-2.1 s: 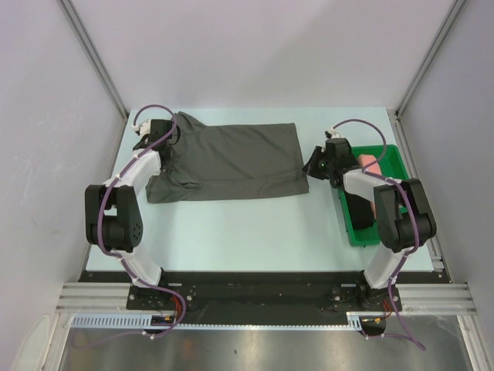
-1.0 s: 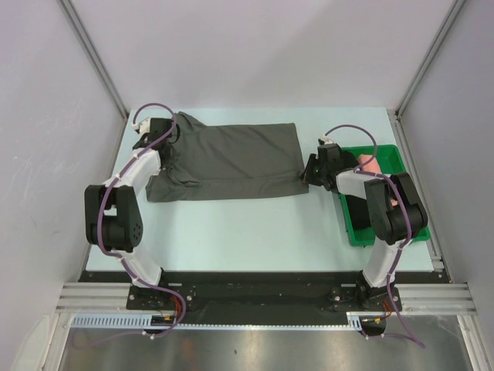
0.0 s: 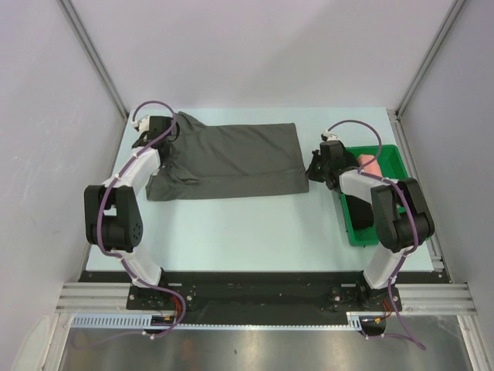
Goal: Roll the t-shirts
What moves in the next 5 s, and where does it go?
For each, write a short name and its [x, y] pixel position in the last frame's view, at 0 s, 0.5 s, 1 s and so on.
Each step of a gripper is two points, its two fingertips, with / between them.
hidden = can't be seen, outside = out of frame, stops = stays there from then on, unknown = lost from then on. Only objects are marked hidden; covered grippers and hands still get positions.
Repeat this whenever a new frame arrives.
dark grey t-shirt: [228, 160] [228, 158] [228, 158] [228, 158] [228, 158] [228, 158] [228, 158] [227, 162] [227, 179] [229, 188] [229, 189]
robot's left gripper: [169, 159]/[169, 159] [166, 155]/[166, 155] [149, 168]/[164, 156] [146, 197]/[156, 183] [151, 202]/[158, 189] [151, 200]/[157, 191] [152, 193]/[154, 190] [148, 197]/[148, 197] [138, 223]/[139, 223] [141, 220]/[153, 207] [166, 211]/[182, 203]
robot's right gripper: [308, 173]/[308, 173] [309, 171]/[309, 171] [303, 172]/[312, 174] [307, 185]/[316, 189] [306, 188]/[306, 188] [307, 187]/[307, 187] [307, 185]/[307, 185] [309, 189]/[309, 189] [315, 206]/[315, 206] [309, 202]/[321, 205] [303, 197]/[313, 198]

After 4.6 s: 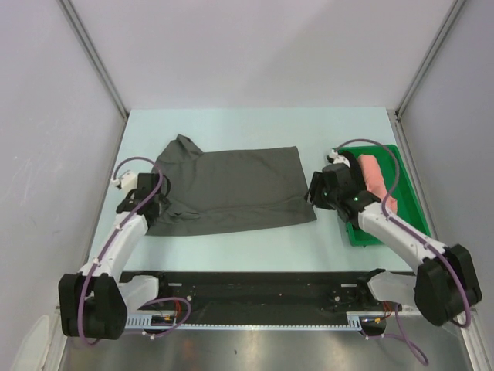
robot's left gripper: [146, 218]/[160, 206] [168, 210]/[183, 203] [180, 210]/[187, 207] [189, 203]/[189, 203] [193, 197]/[193, 197] [195, 194]/[195, 194] [194, 194]/[194, 194] [192, 193]/[193, 193] [175, 166]/[188, 160] [177, 135]/[190, 130] [179, 139]/[191, 134]
robot's right gripper: [307, 197]/[318, 199] [303, 196]/[313, 197] [302, 195]/[311, 196] [305, 193]/[313, 194] [304, 196]/[311, 196] [307, 196]/[307, 196] [311, 194]/[311, 194] [312, 192]/[312, 192] [305, 185]/[313, 186] [295, 159]/[303, 160] [298, 153]/[306, 156]

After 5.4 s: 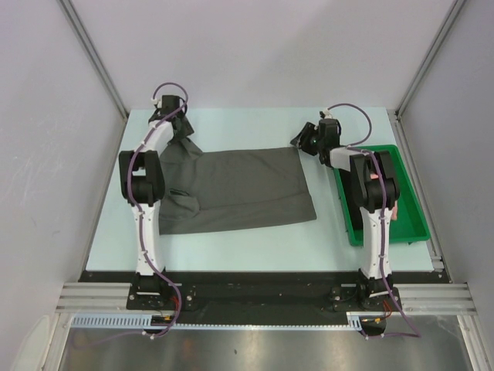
robot's left gripper: [176, 141]/[188, 135] [177, 143]/[187, 137] [186, 139]/[186, 139] [183, 137]/[183, 137] [182, 142]/[182, 142] [182, 164]/[182, 164] [177, 189]/[184, 184] [172, 167]/[182, 162] [176, 183]/[187, 180] [174, 194]/[181, 192] [174, 190]/[174, 190]
robot's right gripper: [292, 143]/[299, 146] [290, 145]/[295, 147] [293, 148]/[294, 148] [299, 145]/[299, 145] [298, 145]/[298, 145] [300, 151]/[300, 151] [305, 168]/[309, 169] [302, 167]/[310, 169] stops

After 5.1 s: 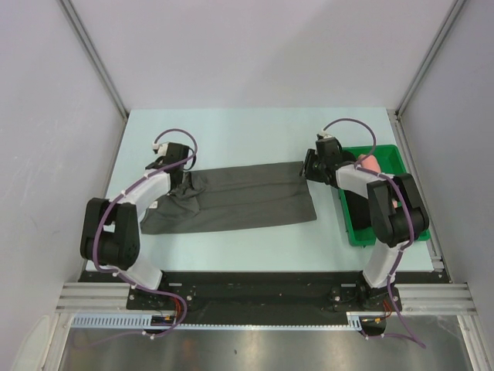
robot's left gripper: [173, 189]/[173, 189] [169, 183]/[169, 183] [160, 180]/[160, 180] [160, 192]/[160, 192] [160, 199]/[160, 199] [160, 204]/[169, 197] [184, 202]/[191, 198] [187, 199]/[195, 195] [189, 189]/[193, 187] [192, 195]/[192, 195] [199, 212]/[200, 211]
robot's right gripper: [302, 174]/[308, 176] [306, 177]/[306, 177] [309, 171]/[309, 171] [309, 175]/[309, 175] [310, 184]/[310, 184] [306, 181]/[314, 183] [279, 186]/[285, 186] [278, 188]/[283, 188] stops

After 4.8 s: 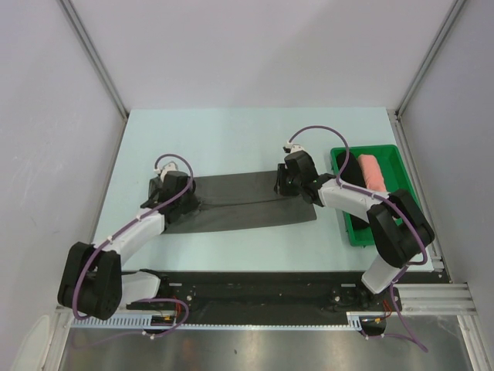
robot's left gripper: [196, 201]/[196, 201] [194, 213]/[206, 206] [181, 198]/[183, 196] [160, 218]/[167, 209] [164, 212]/[169, 206] [165, 207]/[167, 205] [163, 207]/[163, 207] [154, 206]/[160, 200] [181, 197]/[182, 196] [175, 213]/[179, 208] [150, 207]/[160, 191]
robot's right gripper: [275, 189]/[280, 189] [275, 189]/[281, 189] [284, 187]/[288, 187] [289, 189]/[293, 189] [288, 188]/[292, 189] [288, 188]/[292, 188] [289, 187]/[293, 188] [291, 188]/[295, 189] [297, 194]/[300, 195] [302, 191]/[309, 193] [304, 187]/[319, 190]

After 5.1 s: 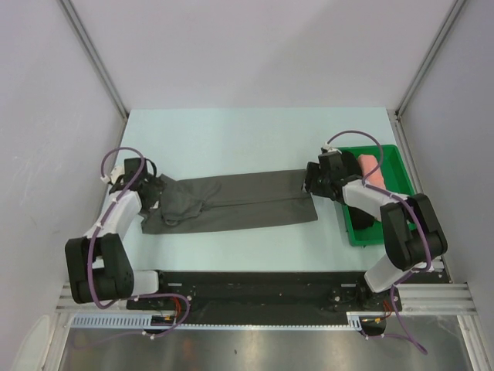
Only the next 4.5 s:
dark grey t-shirt: [230, 202] [230, 202] [230, 202] [230, 202] [230, 202] [231, 201] [231, 199] [231, 197] [230, 194] [234, 185]
robot's left gripper: [149, 209]/[160, 191] [142, 200]/[156, 189] [142, 206]/[161, 190] [168, 241]/[178, 217] [169, 241]/[175, 217] [167, 224]/[170, 214] [170, 187]/[170, 187] [165, 206]/[165, 206] [165, 210]/[165, 210] [175, 167]/[175, 167]
robot's right gripper: [303, 188]/[318, 191] [297, 191]/[311, 193] [296, 191]/[311, 194] [296, 191]/[311, 193] [298, 189]/[313, 192] [301, 190]/[315, 192] [300, 188]/[314, 191] [299, 194]/[313, 197] [302, 198]/[302, 198] [301, 206]/[301, 206]

